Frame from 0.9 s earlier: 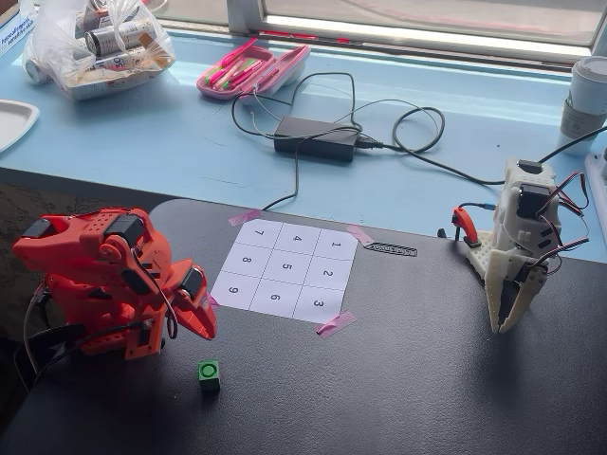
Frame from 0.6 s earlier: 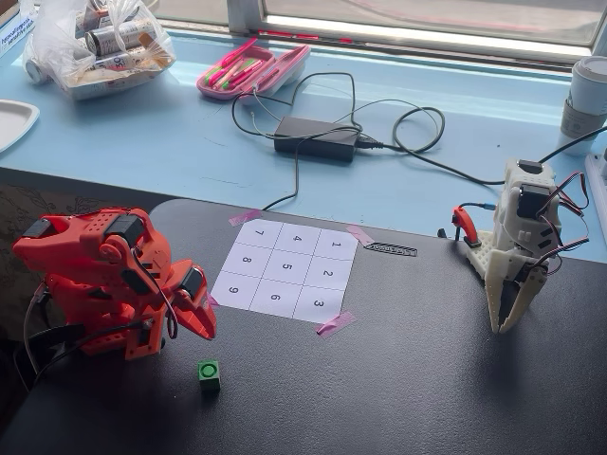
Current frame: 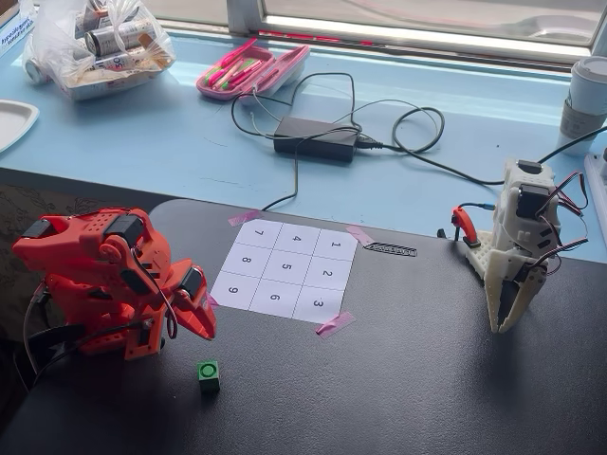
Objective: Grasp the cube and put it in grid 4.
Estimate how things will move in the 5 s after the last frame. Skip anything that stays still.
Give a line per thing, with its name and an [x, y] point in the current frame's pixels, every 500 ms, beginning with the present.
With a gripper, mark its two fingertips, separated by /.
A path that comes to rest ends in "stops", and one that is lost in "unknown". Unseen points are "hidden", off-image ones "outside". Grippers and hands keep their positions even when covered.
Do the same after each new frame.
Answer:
green cube: [209, 375] [209, 375] [209, 375] [209, 375] [209, 375] [209, 375] [209, 375] [209, 375] [206, 376] [218, 360] hidden
left red gripper: [210, 339]/[214, 337] [210, 339]/[214, 337] [210, 339]/[214, 337] [201, 335]/[219, 333] [198, 343]/[231, 348] [194, 355]/[237, 368] [185, 361]/[231, 378] [187, 371]/[231, 387] [189, 379]/[225, 389] [208, 365]/[231, 367] [266, 249]/[287, 245]

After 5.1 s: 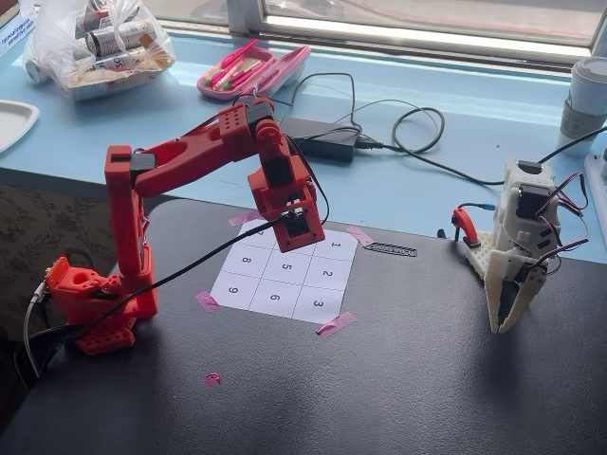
left red gripper: [279, 223]/[299, 217] [289, 234]/[307, 227] [284, 239]/[303, 230] [282, 247]/[312, 233] [282, 233]/[315, 218] [282, 213]/[316, 198] [258, 255]/[282, 244] [234, 297]/[249, 290] [211, 338]/[215, 336] stops

